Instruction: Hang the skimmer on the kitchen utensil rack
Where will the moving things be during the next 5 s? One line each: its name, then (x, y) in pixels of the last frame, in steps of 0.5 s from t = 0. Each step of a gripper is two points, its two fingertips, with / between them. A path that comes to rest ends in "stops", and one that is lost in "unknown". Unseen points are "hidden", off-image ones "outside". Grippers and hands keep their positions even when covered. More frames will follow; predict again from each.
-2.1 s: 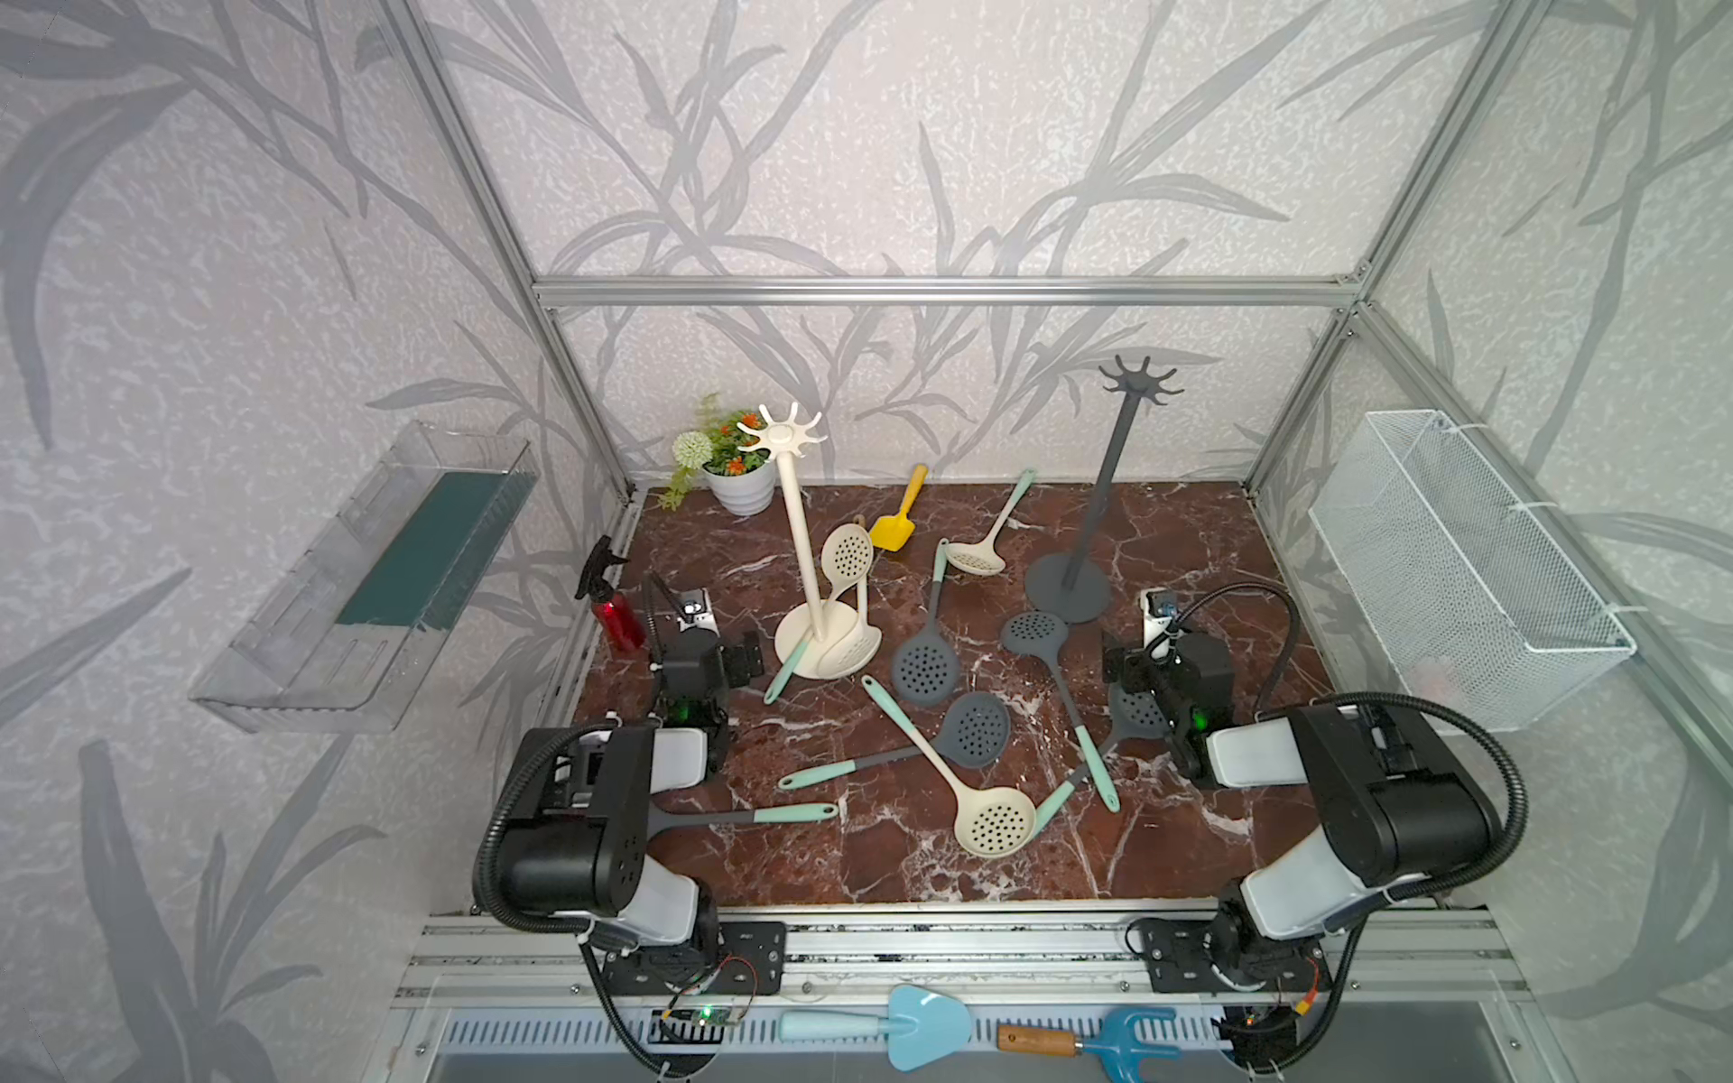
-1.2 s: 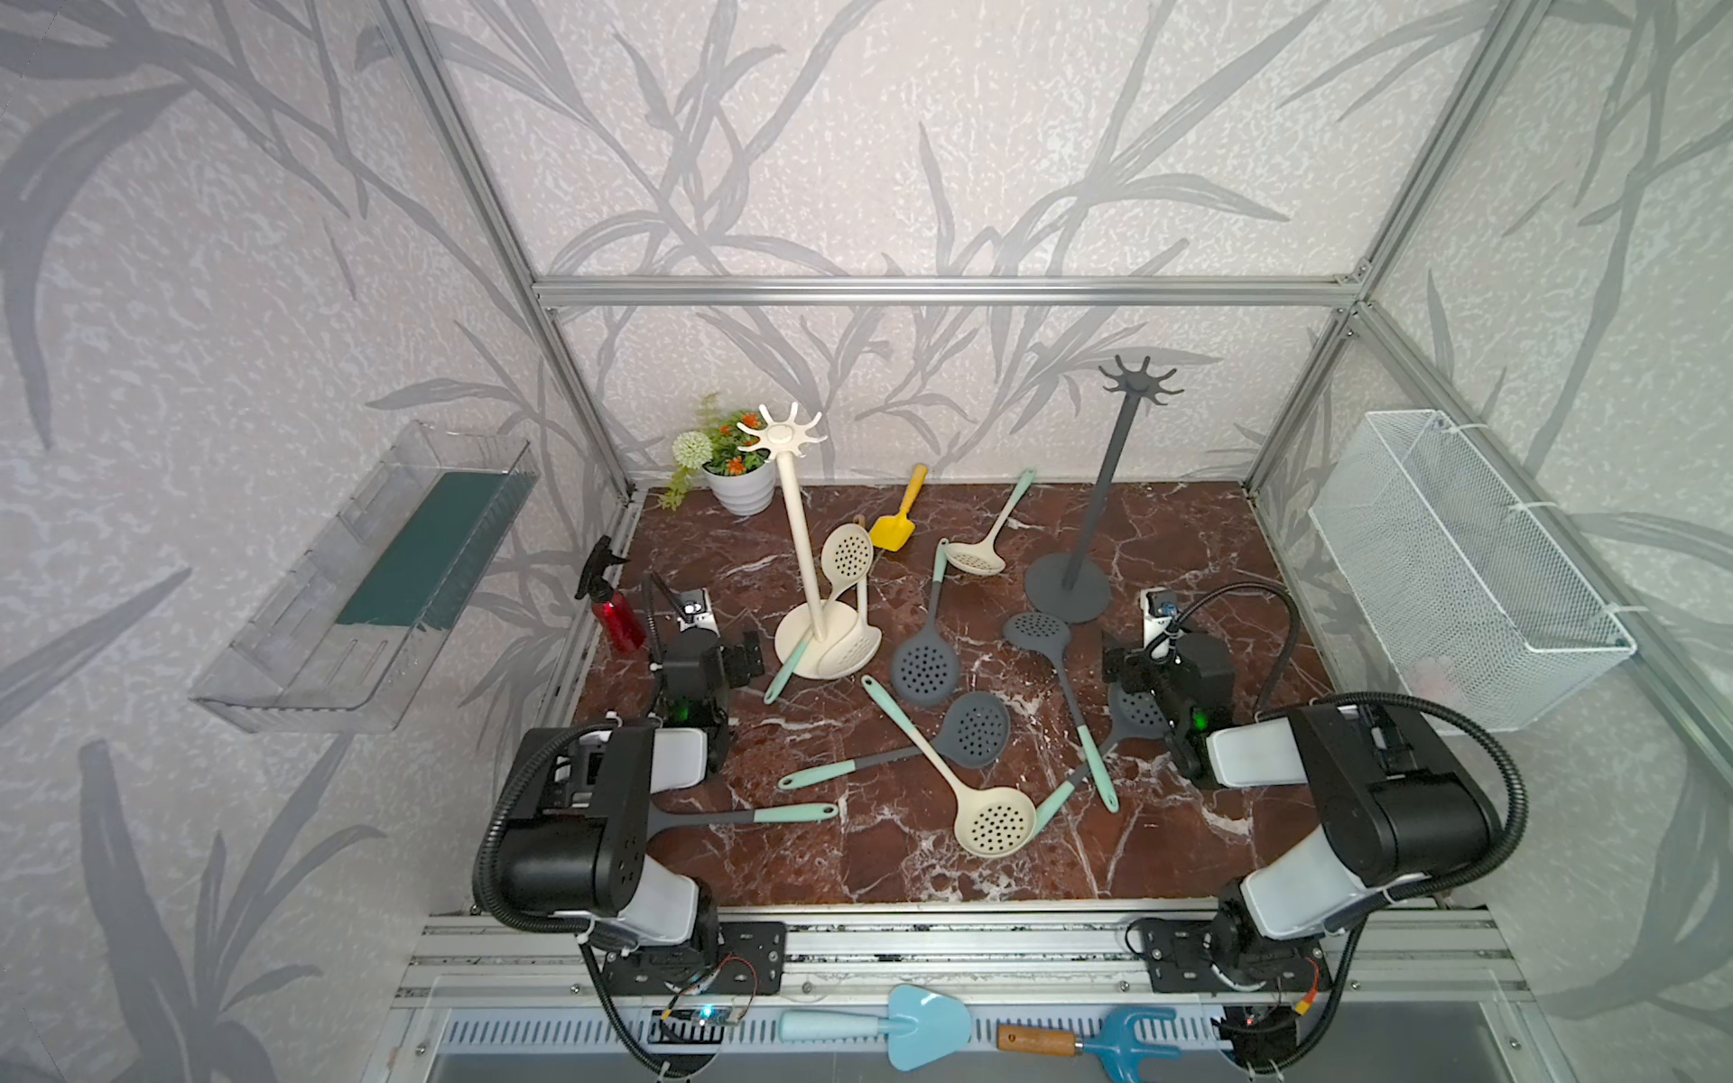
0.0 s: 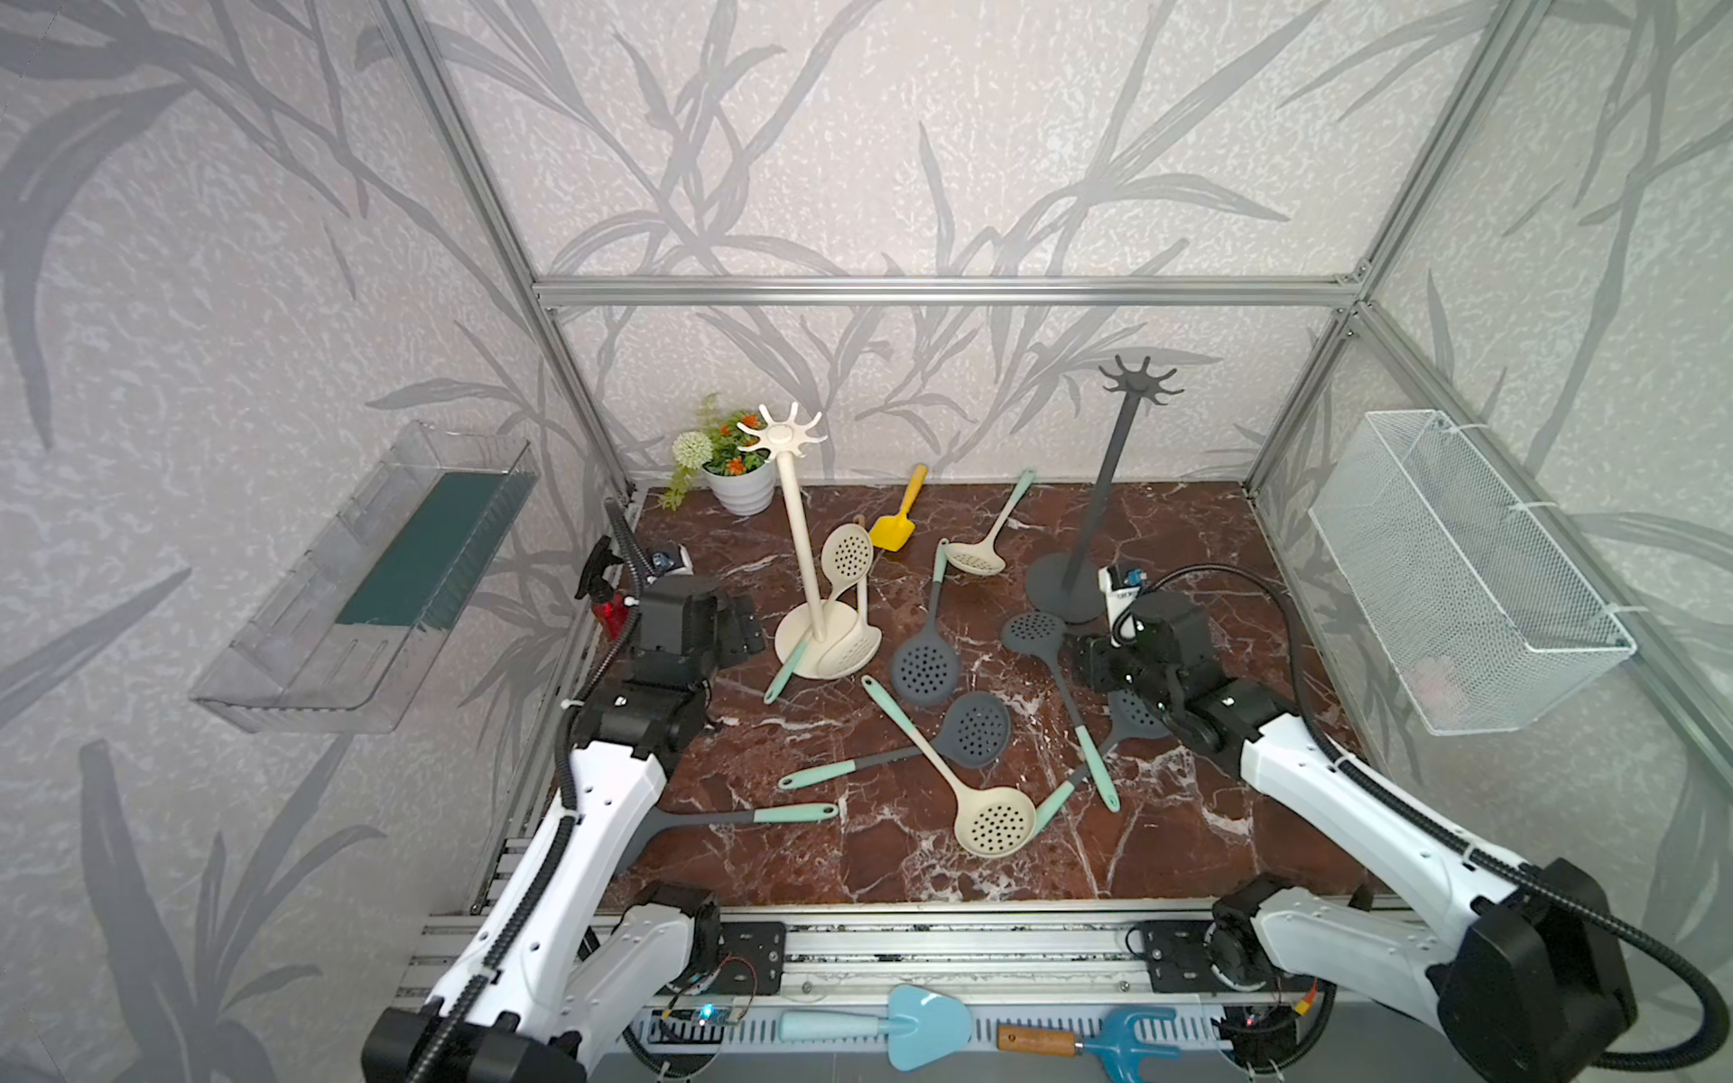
gray skimmer with mint handle: (1064, 701) (1062, 701) (1057, 677) (1047, 644) (1035, 649) (1038, 641) (1048, 621) (1046, 618) (1045, 615) (1027, 615) (1003, 615)
robot's left gripper: (672, 624)/(744, 604) (733, 619)/(801, 616) (763, 618)/(828, 627) (848, 616)/(902, 655) (938, 596)/(980, 650) (930, 625)/(975, 674) (955, 650)/(991, 708) (1007, 634)/(1033, 687) (1046, 633)/(1052, 648) (1039, 636)/(1040, 640) (957, 607)/(959, 611)
robot's right gripper: (1064, 637)/(1111, 629) (1053, 713)/(1075, 709) (1051, 683)/(1055, 682) (1029, 664)/(1032, 663) (1023, 666)/(1025, 667) (1016, 636)/(1017, 639) (1055, 604)/(1055, 608) (1080, 599)/(1081, 603) (1084, 595)/(1085, 598) (1084, 592)/(1093, 612) (1078, 583)/(1105, 578)

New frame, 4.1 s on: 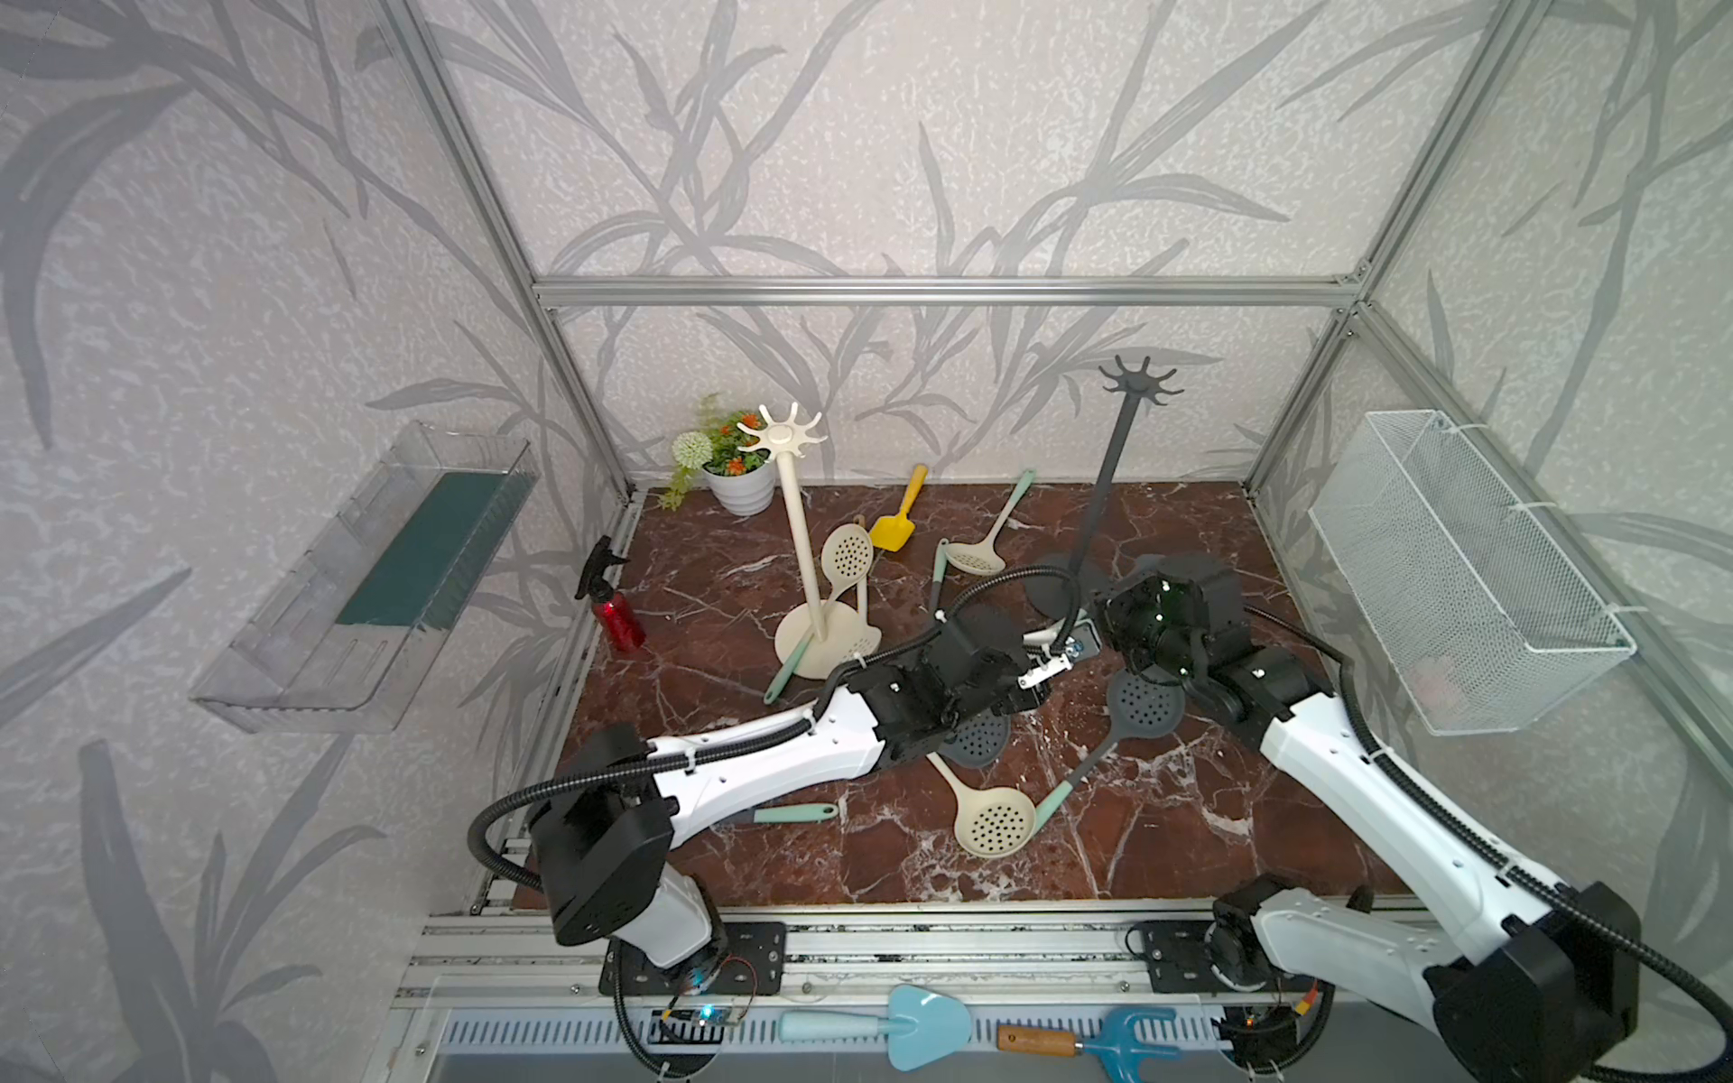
gray skimmer with mint handle: (1045, 615) (1022, 615) (999, 615) (983, 617) (999, 625) (1002, 628) (1008, 622) (1023, 580) (1038, 532) (1043, 495) (1043, 473)
robot's left gripper: (1048, 638)/(1050, 641) (1027, 636)/(1029, 640) (951, 605)/(953, 608) (939, 638)/(940, 641) (938, 651)/(940, 655) (936, 656)/(937, 660) (930, 650)/(932, 654) (863, 558)/(920, 614) (860, 552)/(920, 602) (871, 559)/(929, 608) (874, 561)/(932, 610)
robot's right gripper: (1087, 594)/(1088, 598) (1087, 588)/(1100, 611) (1059, 592)/(1086, 577) (1023, 648)/(1035, 611) (1002, 643)/(1008, 609) (985, 650)/(986, 624) (984, 642)/(984, 637) (1006, 611)/(1007, 607) (1037, 533)/(1041, 533) (1039, 508)/(1043, 510) (1041, 479)/(1044, 481)

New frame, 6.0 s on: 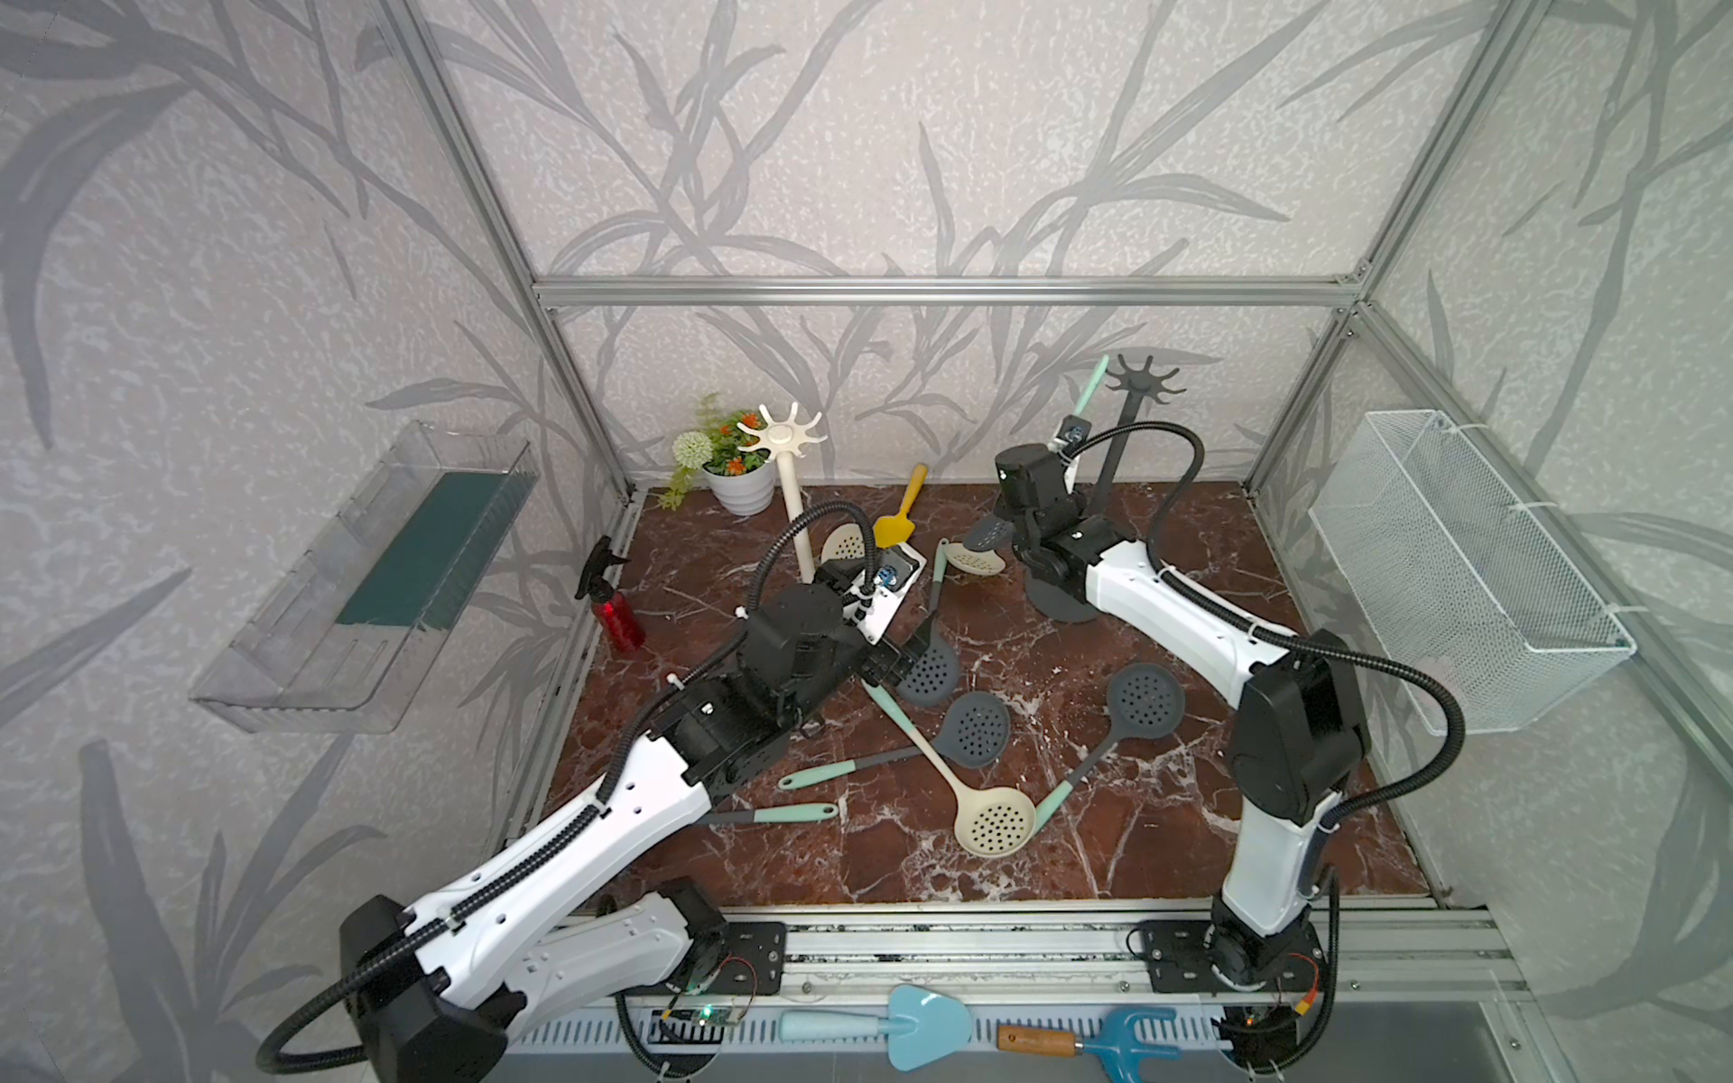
gray skimmer with mint handle: (1040, 463) (1037, 466) (1034, 466) (1059, 477) stops
robot's left gripper: (876, 564)/(934, 613) (876, 564)/(934, 613) (876, 564)/(934, 613) (876, 564)/(934, 613) (874, 566)/(931, 613) (867, 557)/(923, 597) (871, 555)/(920, 584) (861, 551)/(910, 577) (869, 555)/(915, 581) stops
robot's right gripper: (1038, 475)/(1042, 477) (1034, 479)/(1037, 480) (1028, 476)/(1031, 478) (1023, 505)/(1047, 515) (1033, 576)/(1076, 573) (956, 720)/(985, 694) (925, 724)/(949, 698) (912, 744)/(928, 725) (909, 748)/(918, 738) (906, 736)/(908, 733) (930, 721)/(932, 718)

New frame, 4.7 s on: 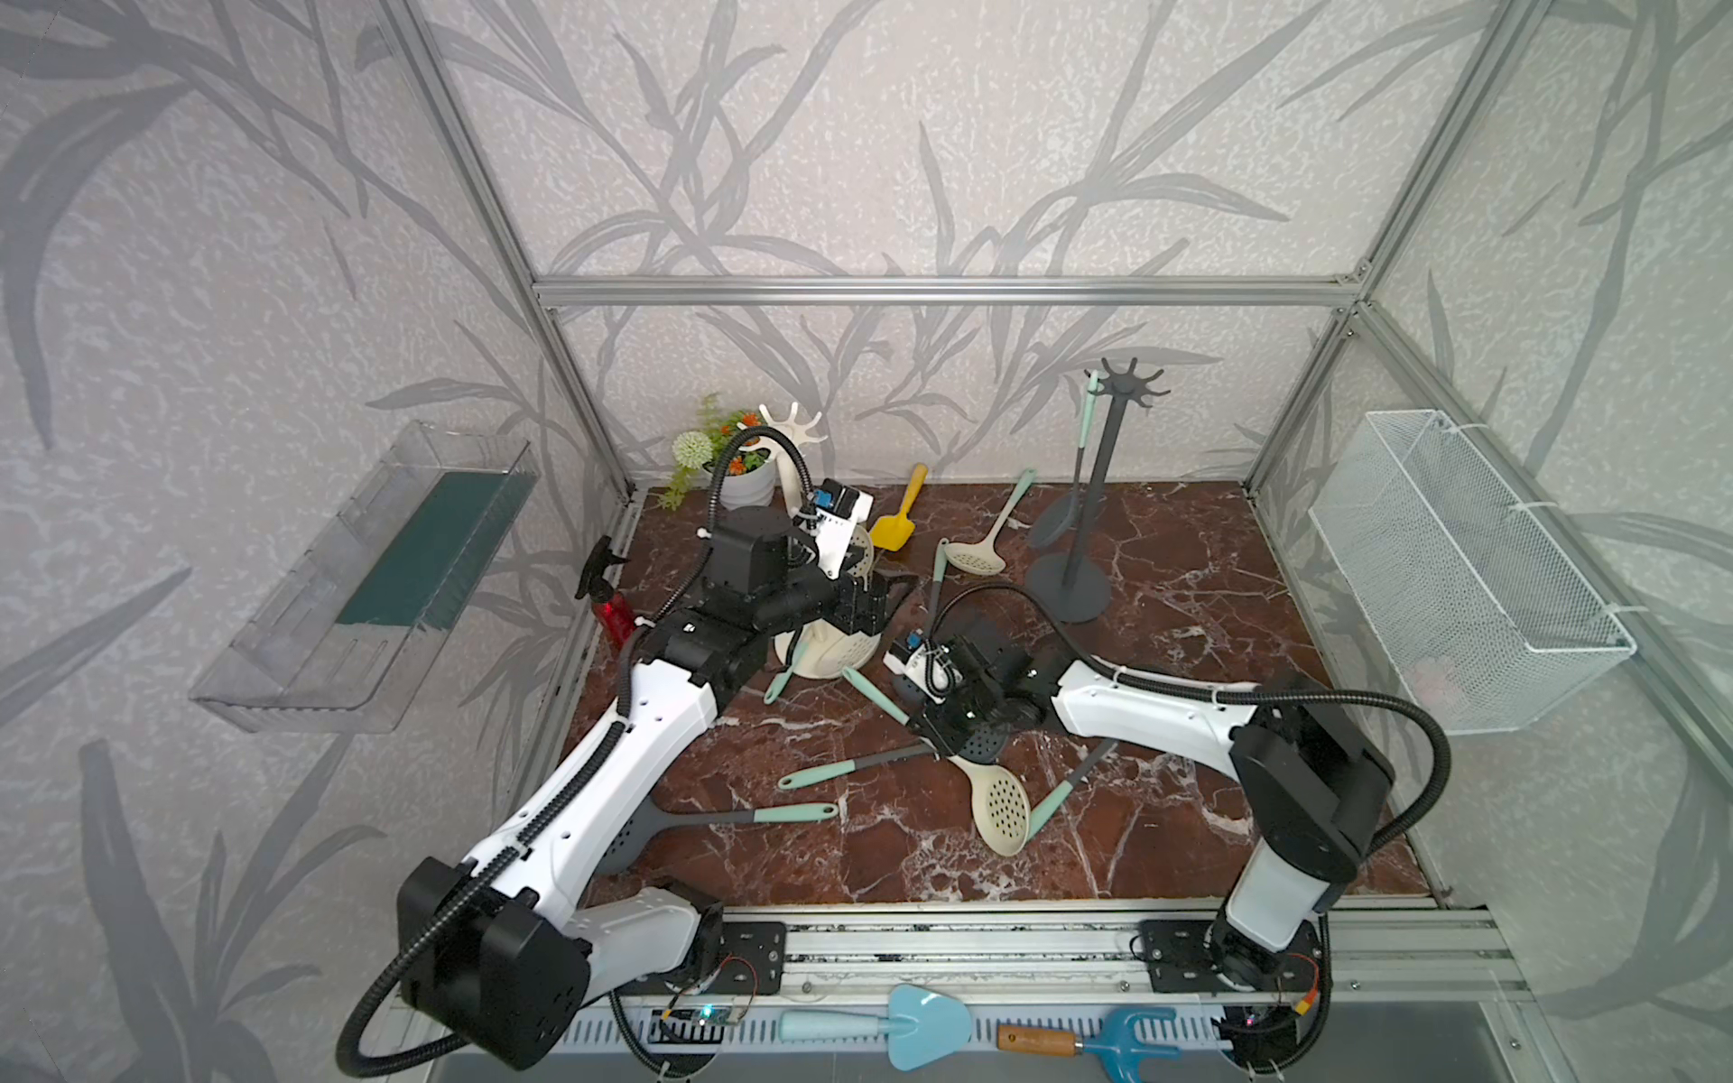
cream skimmer with mint handle: (953, 764) (987, 761) (1012, 735) (1021, 717) (1025, 715) (1031, 713) (1019, 708) (1003, 700) (989, 693) (979, 693) (970, 687)
robot's left gripper: (869, 554)/(916, 580) (889, 568)/(935, 598) (911, 580)/(957, 609) (966, 597)/(1006, 614) (993, 590)/(1019, 599) (999, 589)/(1019, 595) (985, 591)/(1009, 597) (1002, 590)/(1010, 592) (981, 577)/(989, 579) (975, 584)/(983, 586) (964, 575)/(972, 576)
robot's right gripper: (908, 729)/(911, 727) (946, 717)/(949, 715) (989, 694)/(992, 692) (1005, 674)/(1009, 671) (1014, 667)/(1017, 665) (1014, 666)/(1017, 663) (1003, 663)/(1006, 661) (999, 663)/(1002, 660) (986, 675)/(1004, 660) (970, 667)/(978, 660) (966, 680)/(973, 675)

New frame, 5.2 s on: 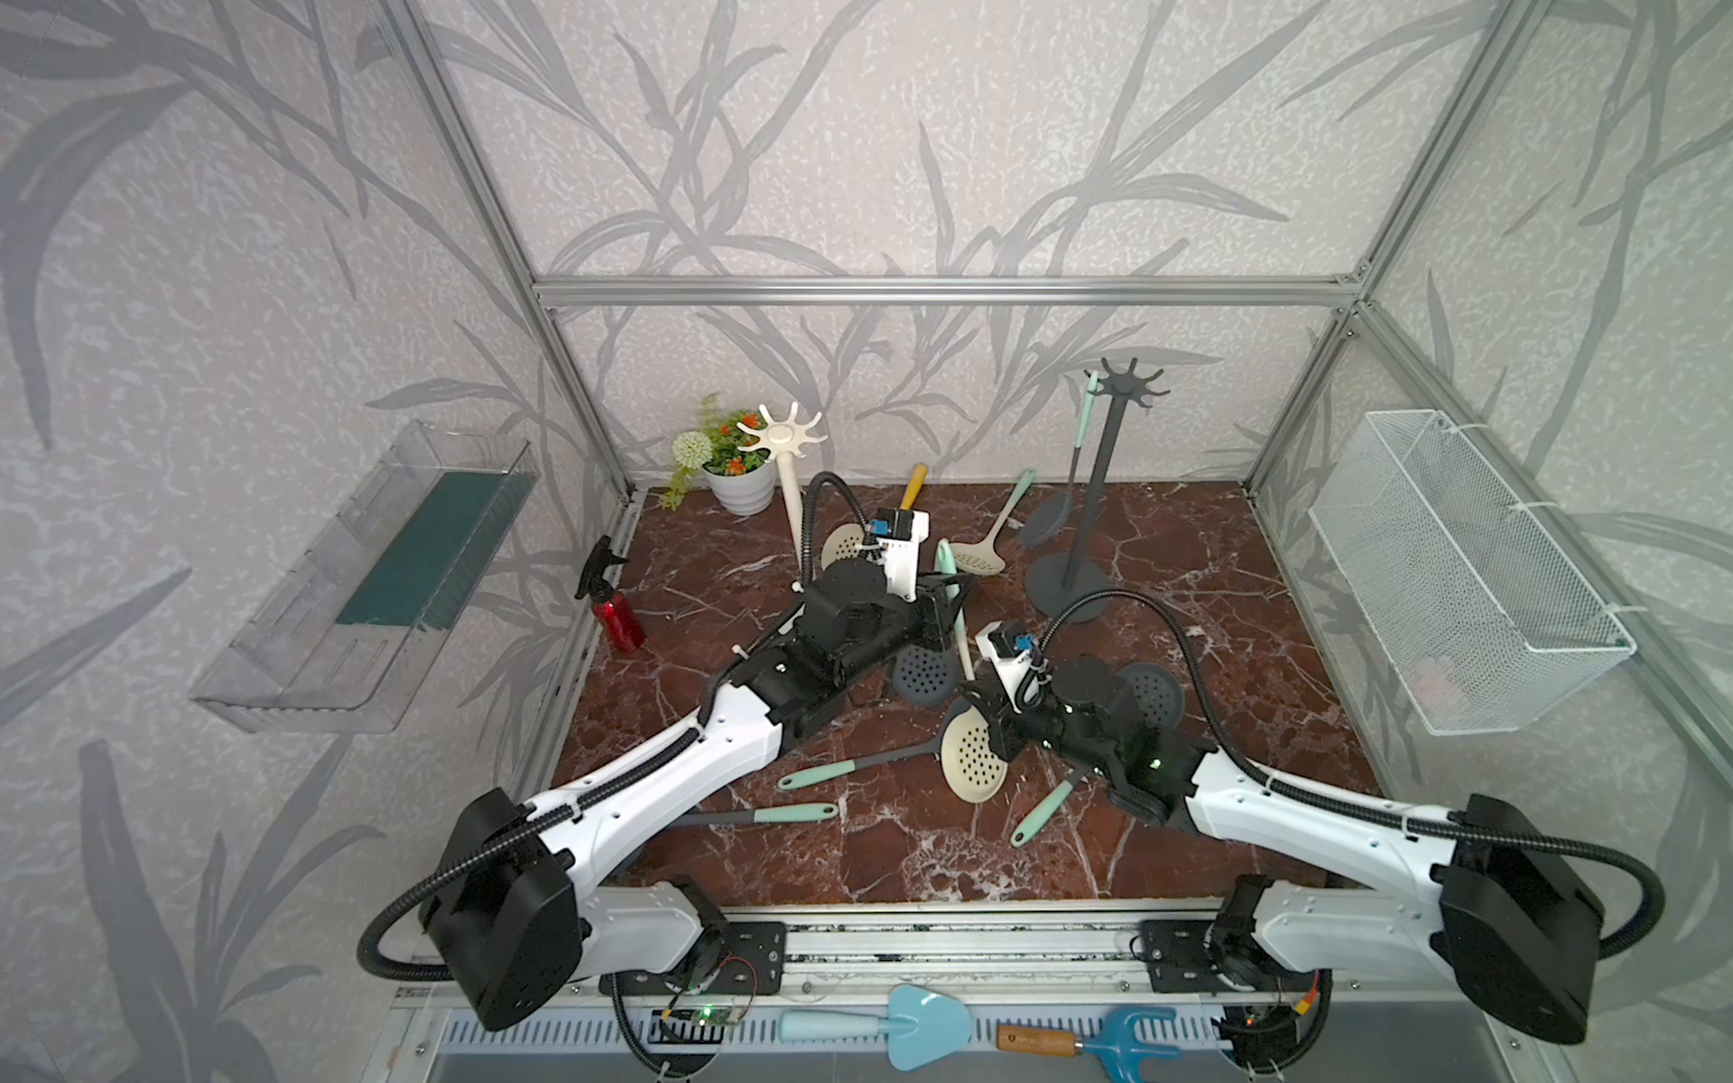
cream skimmer with mint handle: (967, 685) (991, 658) (1018, 571) (1023, 519) (1037, 505) (1047, 506) (1045, 506) (1044, 506) (1051, 508) stops
robot's left gripper: (961, 575)/(969, 576) (917, 554)/(967, 571) (904, 584)/(965, 613) (897, 584)/(957, 616) stops
robot's right gripper: (963, 683)/(964, 682) (990, 656)/(992, 655) (1016, 575)/(1018, 574) (1010, 525)/(1012, 525) (1031, 512)/(1033, 512) (1037, 518)/(1039, 518) (1028, 518)/(1030, 517) (1035, 509)/(1037, 508) (1039, 517)/(1041, 517) stops

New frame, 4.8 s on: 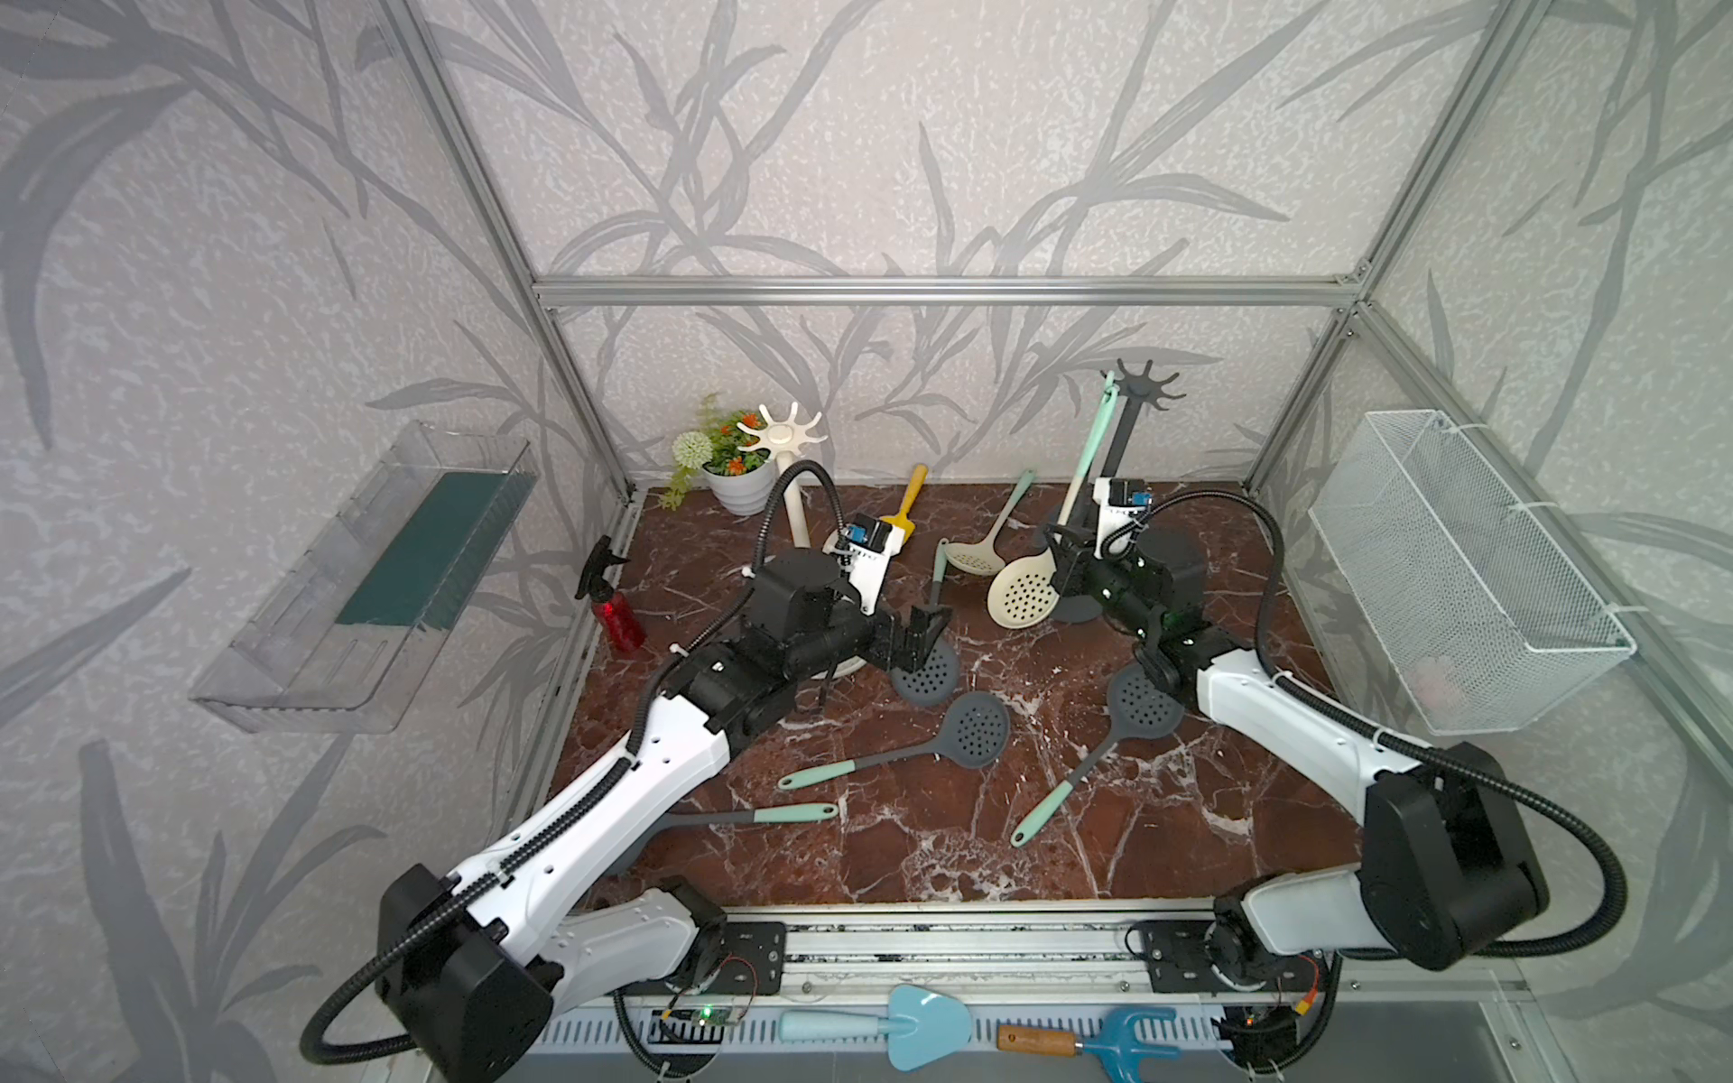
gray skimmer with mint handle: (910, 750) (910, 750) (910, 750) (910, 750) (910, 750) (910, 750) (910, 750) (910, 750) (914, 756) (932, 754) (938, 721)
robot's left gripper: (892, 583)/(949, 612) (890, 582)/(947, 610) (889, 584)/(946, 611) (891, 616)/(949, 635) (800, 690)/(864, 691) (765, 719)/(825, 696) (773, 719)/(827, 691) (714, 714)/(773, 680) (707, 714)/(765, 679) (718, 700)/(773, 670) (768, 680)/(802, 656)
robot's right gripper: (1049, 527)/(1051, 527) (1047, 533)/(1063, 534) (1041, 600)/(1070, 597) (1003, 696)/(1028, 684) (924, 775)/(932, 743) (897, 780)/(897, 747) (897, 782)/(894, 755) (895, 774)/(892, 750) (895, 765)/(894, 759) (914, 754)/(915, 747) (922, 715)/(925, 708)

